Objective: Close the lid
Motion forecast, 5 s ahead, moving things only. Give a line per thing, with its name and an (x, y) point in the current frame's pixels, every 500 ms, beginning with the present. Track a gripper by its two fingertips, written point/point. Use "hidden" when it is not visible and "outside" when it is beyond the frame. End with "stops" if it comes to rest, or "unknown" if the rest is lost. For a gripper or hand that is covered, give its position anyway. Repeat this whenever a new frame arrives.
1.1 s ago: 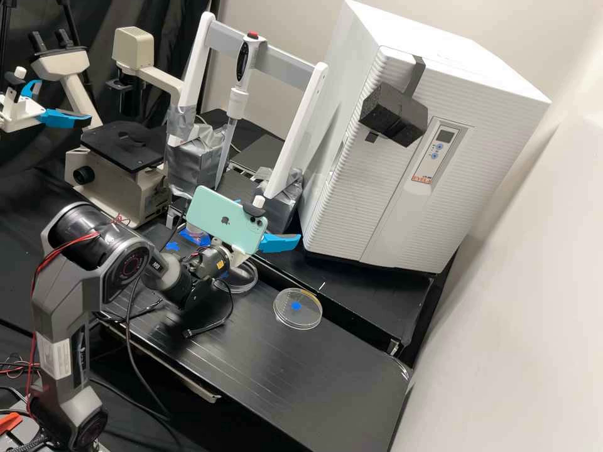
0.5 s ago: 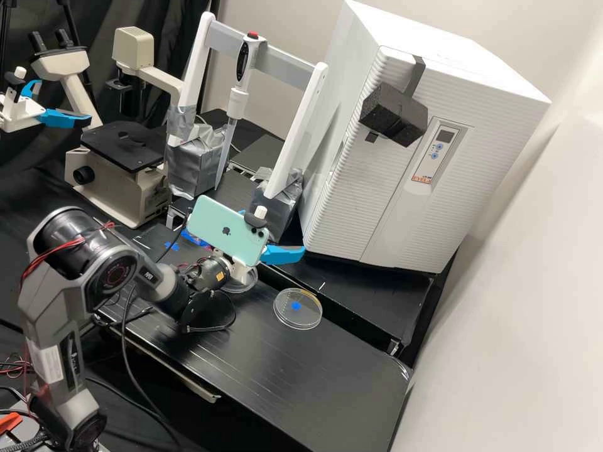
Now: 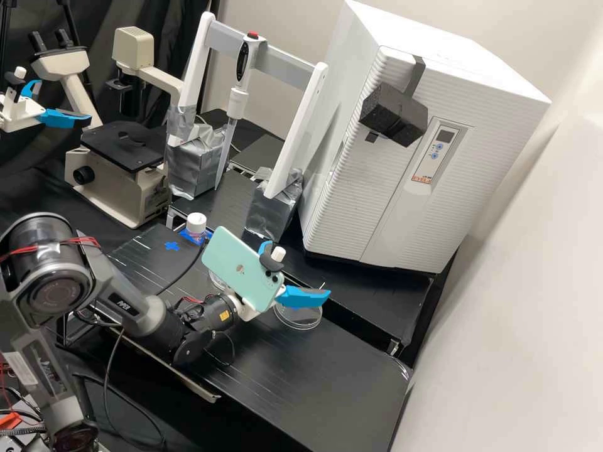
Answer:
clear petri dish lid with blue mark: (298, 309) (298, 309) (298, 309) (298, 309) (298, 309) (298, 309) (300, 308) (297, 305) (277, 292) (258, 278) (241, 267)
robot's right gripper: (331, 307)/(279, 256) (327, 329)/(277, 276) (332, 343)/(284, 287) (328, 341)/(279, 287) (327, 331)/(294, 295) (328, 332)/(295, 296) (328, 330)/(295, 294) (328, 325)/(295, 287) (286, 271)/(246, 241) (266, 268)/(224, 244) (272, 280)/(231, 256)

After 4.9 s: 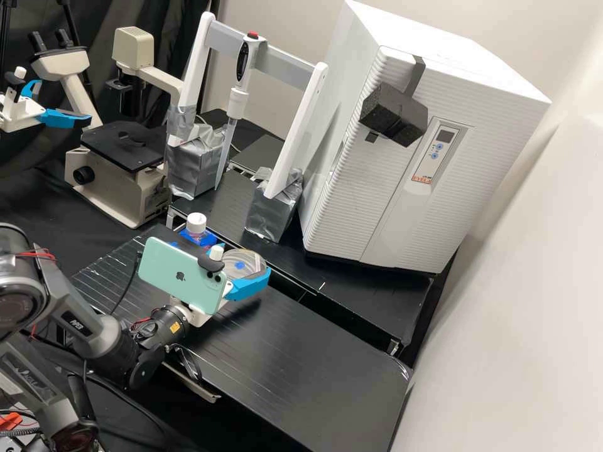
robot's right gripper: (273, 280)/(232, 255) (263, 268)/(220, 247) (264, 277)/(222, 255) (272, 285)/(208, 254) (271, 284)/(207, 254) (279, 286)/(216, 253) (275, 290)/(211, 260) (265, 286)/(222, 266) (262, 287)/(219, 266) (262, 287)/(219, 267) (270, 293)/(206, 263)

